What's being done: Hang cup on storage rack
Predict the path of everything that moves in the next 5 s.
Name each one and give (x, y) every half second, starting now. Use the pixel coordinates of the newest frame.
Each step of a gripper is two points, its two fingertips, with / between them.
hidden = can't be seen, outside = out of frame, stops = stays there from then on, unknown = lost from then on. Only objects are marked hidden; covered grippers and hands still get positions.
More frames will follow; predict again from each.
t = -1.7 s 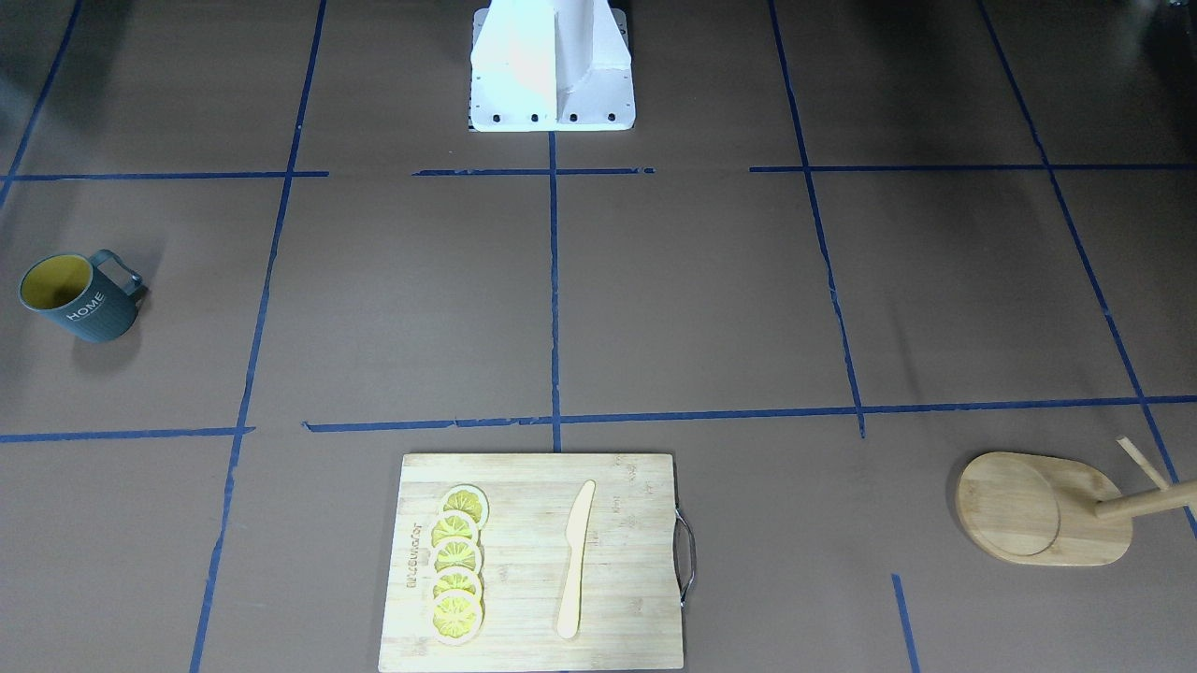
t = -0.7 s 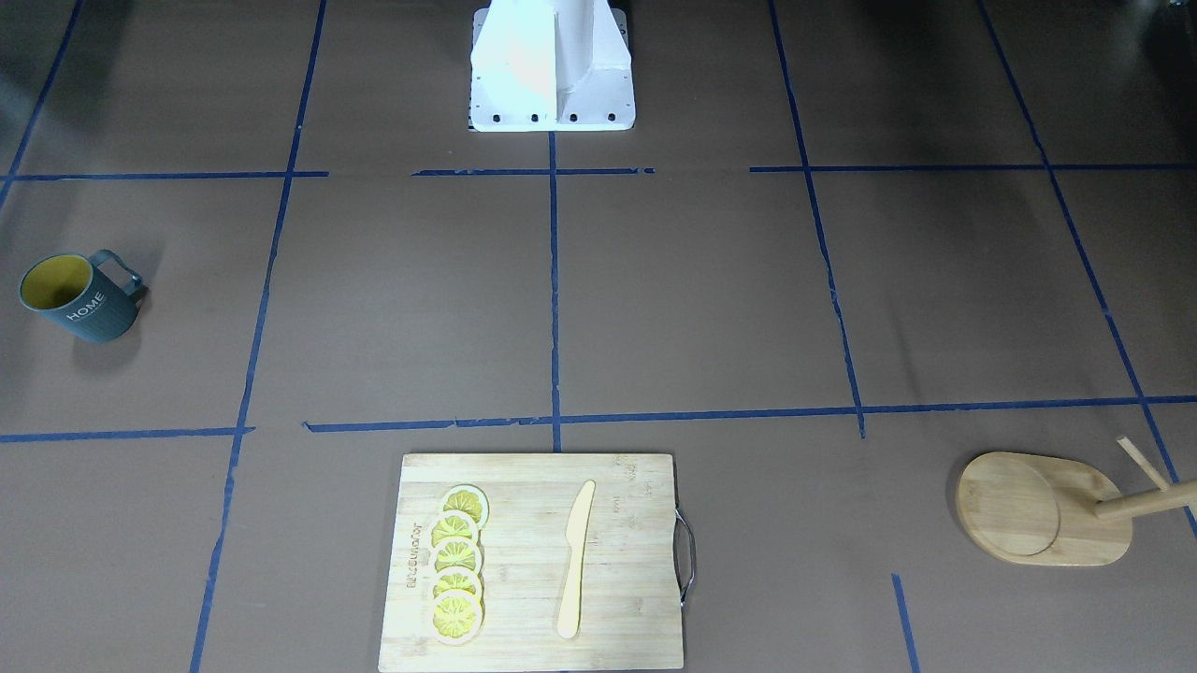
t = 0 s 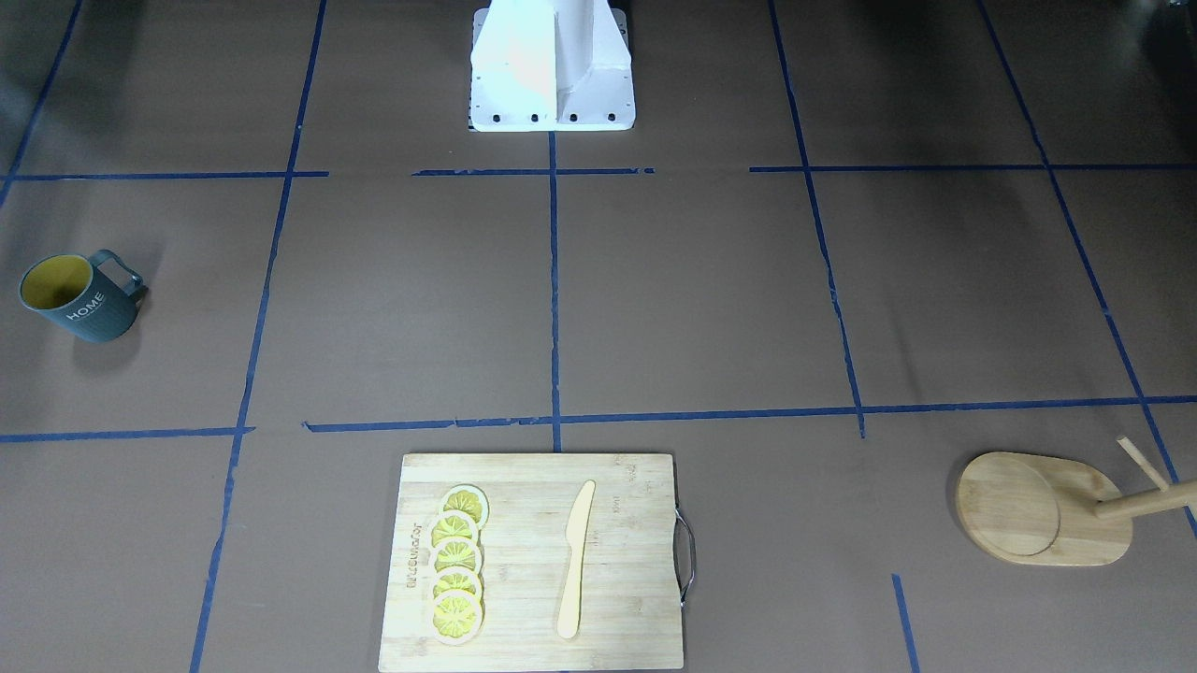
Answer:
blue HOME mug: (82, 297) (82, 297) (82, 297) (82, 297) (82, 297) (82, 297) (91, 283) (158, 280) (331, 299) (508, 319) (567, 326)
robot's right gripper: outside outside (0, 259)/outside (52, 278)/outside (60, 293)/outside (51, 298)/(23, 298) (48, 280)/(45, 280) (106, 273)/(103, 273) (360, 286)/(357, 285) (502, 301)/(499, 301) (546, 311)/(543, 310)

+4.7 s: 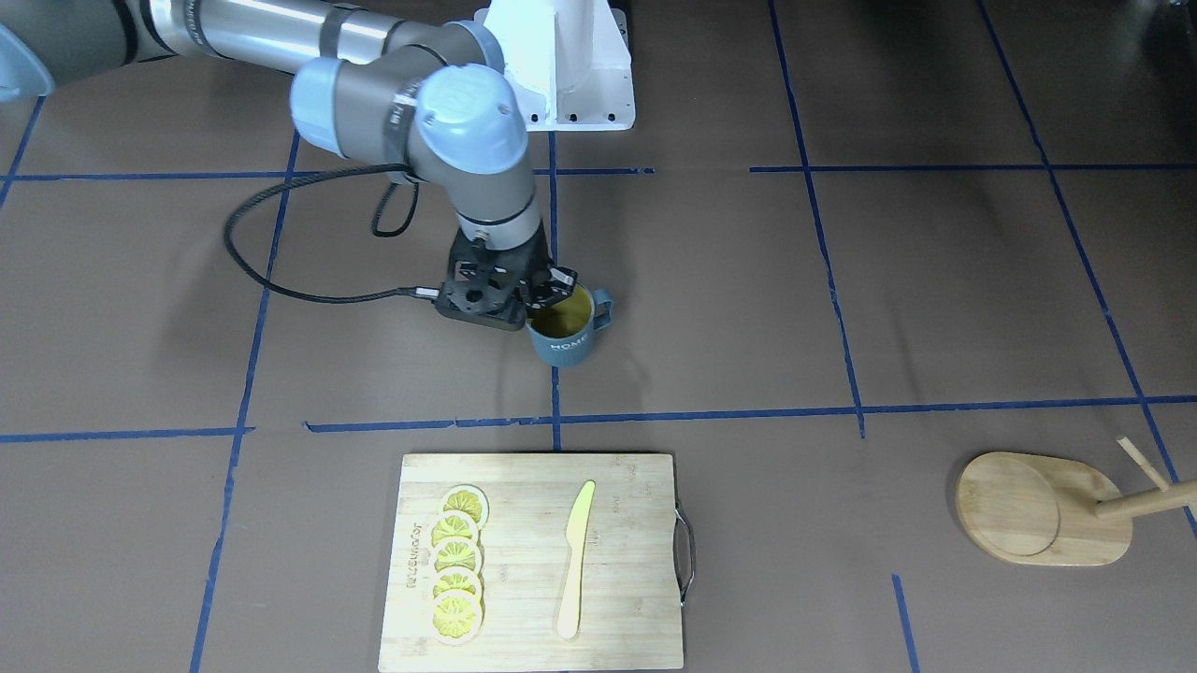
robot's left gripper: outside outside outside outside outside (1151, 213)/(1075, 173) (1003, 268)/(942, 215) (819, 304)/(770, 245) (695, 293)/(653, 236) (675, 306)/(637, 250) (662, 310)/(626, 254)
robot's right gripper: (528, 308)/(525, 307) (546, 311)/(543, 310) (539, 313)/(534, 312) (571, 315)/(523, 307) (537, 296)/(462, 282) (404, 296)/(327, 283) (206, 323)/(119, 320) (52, 320)/outside outside outside outside

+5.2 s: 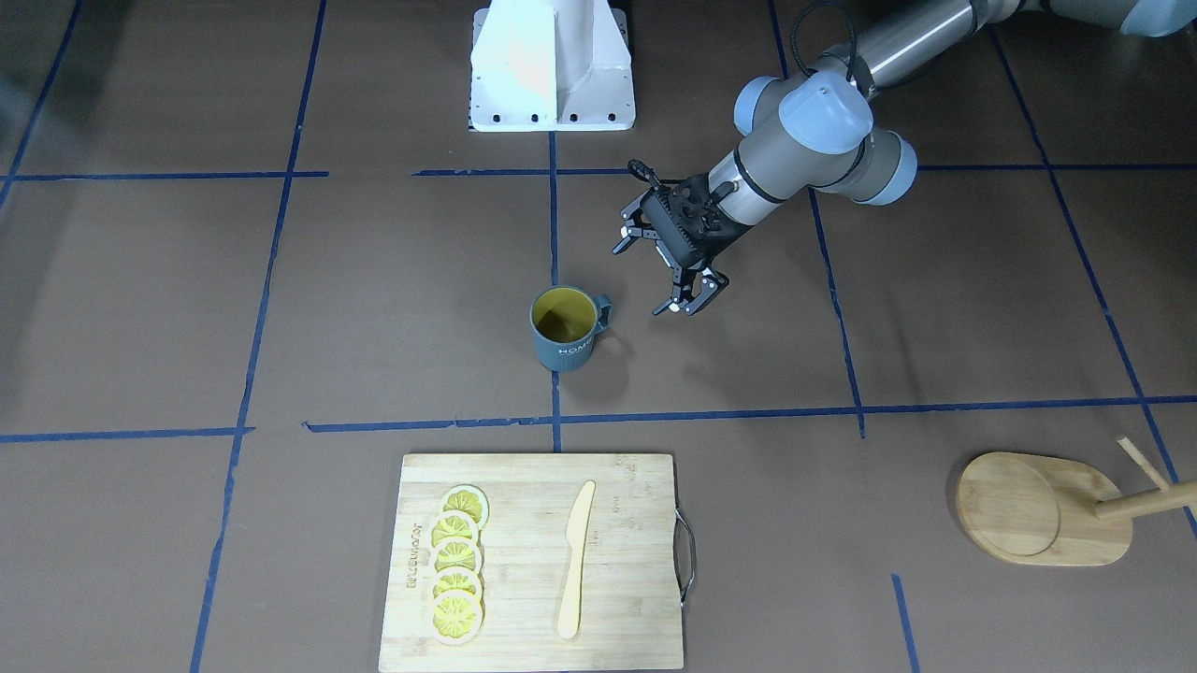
blue HOME mug: (567, 327) (567, 327) (567, 327) (567, 327) (567, 327) (603, 349) (651, 378) (745, 408) (888, 434) (997, 435) (1098, 430)
robot's left gripper: (653, 310)/(618, 254) (632, 322)/(596, 268) (628, 333)/(595, 284) (622, 335)/(591, 289) (612, 328)/(588, 293) (600, 314)/(591, 302) (640, 338)/(628, 326) (744, 371)/(731, 362) (857, 386)/(850, 382) (923, 390)/(925, 388) (1046, 380)/(1064, 378)

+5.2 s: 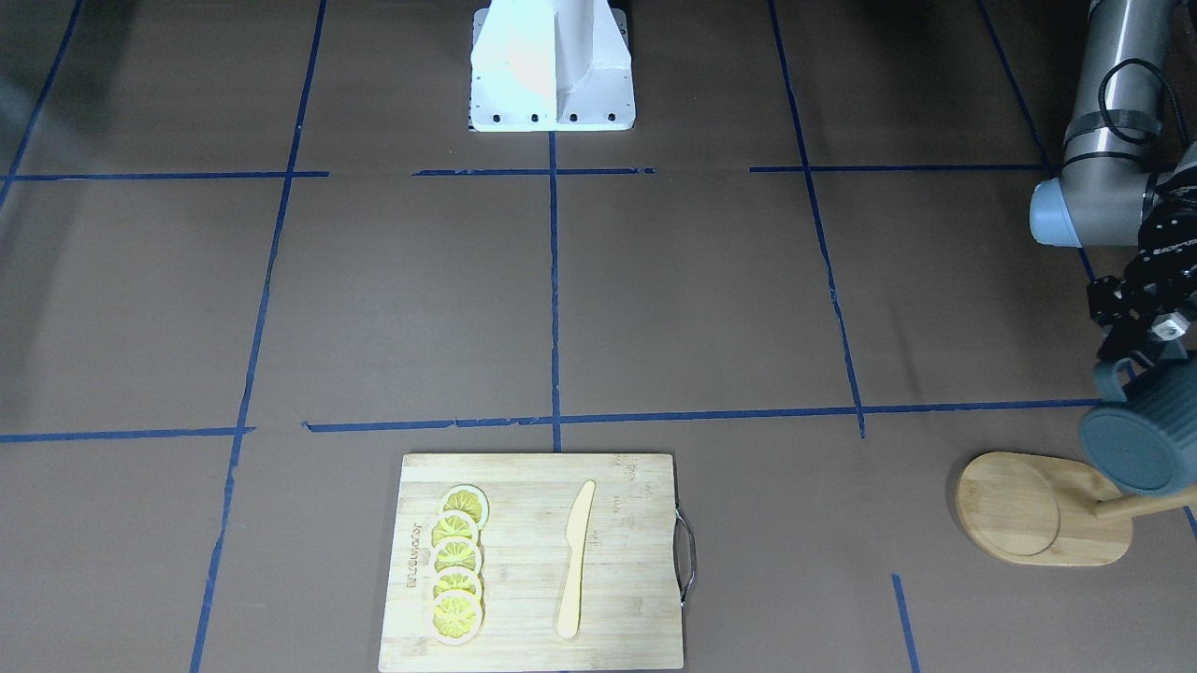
blue HOME mug: (1145, 428) (1162, 483) (1178, 537) (1177, 553) (1181, 521) (1185, 489) stops
robot's left gripper: (1104, 371)/(1127, 369) (1149, 433)/(1177, 433) (1167, 479)/(1195, 481) (1166, 505)/(1194, 508) (1181, 471)/outside (1187, 434)/outside (1183, 440)/outside (1172, 442)/outside (1145, 427)/outside (1164, 382)/outside outside

